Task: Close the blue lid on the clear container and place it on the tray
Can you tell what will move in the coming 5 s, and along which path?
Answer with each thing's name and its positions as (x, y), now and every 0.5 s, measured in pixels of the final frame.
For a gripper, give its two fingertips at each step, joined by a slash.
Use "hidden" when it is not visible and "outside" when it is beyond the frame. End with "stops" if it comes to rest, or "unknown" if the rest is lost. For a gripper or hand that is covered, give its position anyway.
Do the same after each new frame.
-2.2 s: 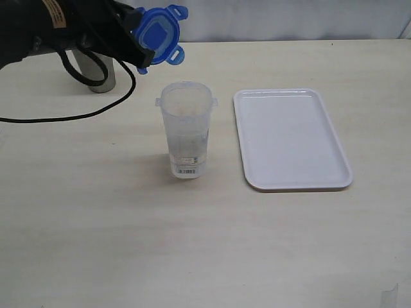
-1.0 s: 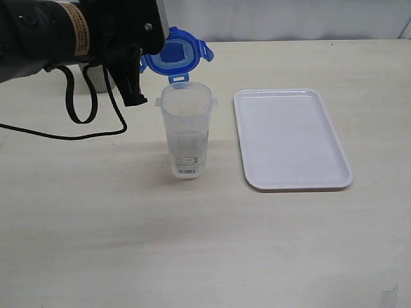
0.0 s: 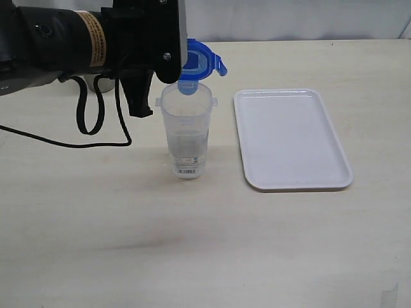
blue lid: (189, 60) (186, 58) (184, 55) (185, 53) (200, 54) (206, 60) (198, 67) (194, 64) (191, 70) (188, 76) (186, 81)
robot's left gripper: (184, 41)/(184, 43) (180, 43)/(180, 46) (173, 48)/(173, 50) (176, 29)/(176, 31) (188, 27)/(188, 29) (196, 44)/(196, 47) (194, 53)/(194, 56) (190, 49)/(190, 51) (187, 58)/(187, 60) (185, 64)/(185, 66) (184, 81)/(183, 84)

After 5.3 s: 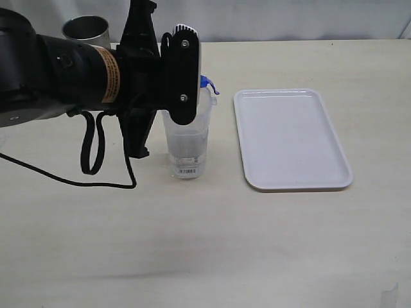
blue lid: (184, 85) (182, 85) (184, 91) (185, 92) (186, 94) (186, 95) stops
robot's left gripper: (181, 85)/(180, 88) (177, 91)/(177, 93) (184, 105)/(184, 107) (188, 107)/(188, 109) (184, 113)/(184, 115) (185, 115)/(185, 117) (186, 116)/(187, 118) (190, 114)/(191, 116) (188, 118)/(188, 120) (188, 117)/(189, 120) (183, 103)/(186, 142)

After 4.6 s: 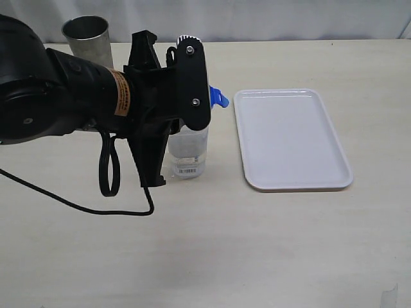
robot's left gripper: (188, 118)/(189, 120) (178, 105)/(180, 148) (108, 47)/(125, 91) (81, 3)/(82, 4) (76, 23)/(76, 23) (88, 59)/(88, 59) (90, 73)/(91, 73) (91, 73)/(91, 73) (93, 74)/(93, 74) stops
robot's right gripper: outside outside outside outside outside outside outside outside (252, 32)/(255, 31) (176, 78)/(179, 76) (184, 88)/(187, 86)

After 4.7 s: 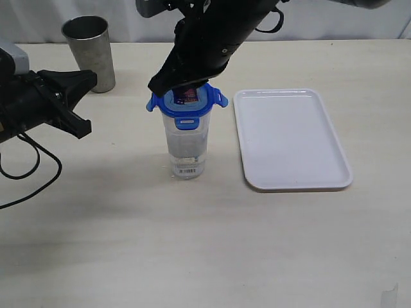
robot's left gripper: (95, 76)/(95, 76) (98, 77)/(98, 77) (113, 83)/(113, 83) (145, 102)/(145, 102) (152, 98)/(152, 98) (152, 101)/(152, 101) (151, 100)/(151, 100) (151, 100)/(151, 100) (151, 101)/(151, 101) (149, 99)/(149, 99) (116, 86)/(139, 119)
robot's right gripper: (175, 90)/(178, 88) (185, 88)/(188, 86) (184, 82)/(186, 80) (183, 79)/(186, 77) (190, 89)/(192, 87) (191, 91)/(193, 89) (185, 73)/(196, 64) (221, 76)/(233, 70) (202, 101)/(222, 95) (203, 102)/(225, 95) (206, 98)/(228, 90)

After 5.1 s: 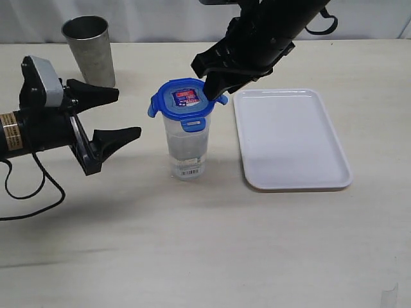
robot's left gripper: (119, 95)/(140, 130) (121, 100)/(146, 138) (156, 103)/(182, 145) (172, 113)/(194, 155) (189, 109)/(213, 150) (191, 108)/(216, 148) (193, 104)/(218, 144) (190, 109)/(215, 149) (194, 116)/(211, 143) (196, 119)/(212, 147) (198, 120)/(213, 149)
robot's right gripper: (206, 98)/(228, 90) (207, 98)/(229, 89) (207, 98)/(229, 89) (207, 98)/(229, 89) (207, 98)/(229, 89) (207, 98)/(229, 89) (207, 98)/(229, 89) (207, 98)/(229, 89) (207, 98)/(229, 89) (204, 82)/(228, 73) (201, 99)/(222, 92)

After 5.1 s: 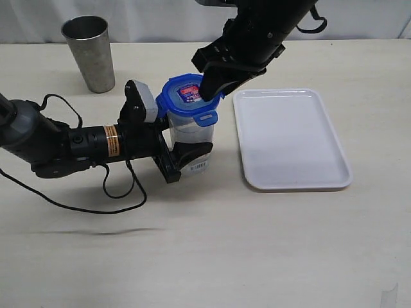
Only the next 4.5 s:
blue lid: (190, 96) (186, 95) (181, 97) (188, 96) (189, 96) (189, 96) (188, 97) (184, 96) (183, 101) (188, 111)
robot's left gripper: (198, 120)/(213, 149) (196, 120)/(212, 148) (195, 120)/(211, 149) (197, 121)/(212, 150) (197, 122)/(212, 151) (197, 122)/(212, 150) (197, 121)/(212, 150) (196, 122)/(212, 150) (198, 122)/(212, 153) (199, 121)/(207, 159)
robot's right gripper: (201, 101)/(222, 94) (194, 106)/(214, 100) (184, 109)/(204, 106) (187, 95)/(212, 84) (185, 63)/(198, 34) (216, 119)/(213, 88) (209, 127)/(205, 98) (206, 138)/(199, 109) (197, 144)/(195, 115) (193, 135)/(202, 98)

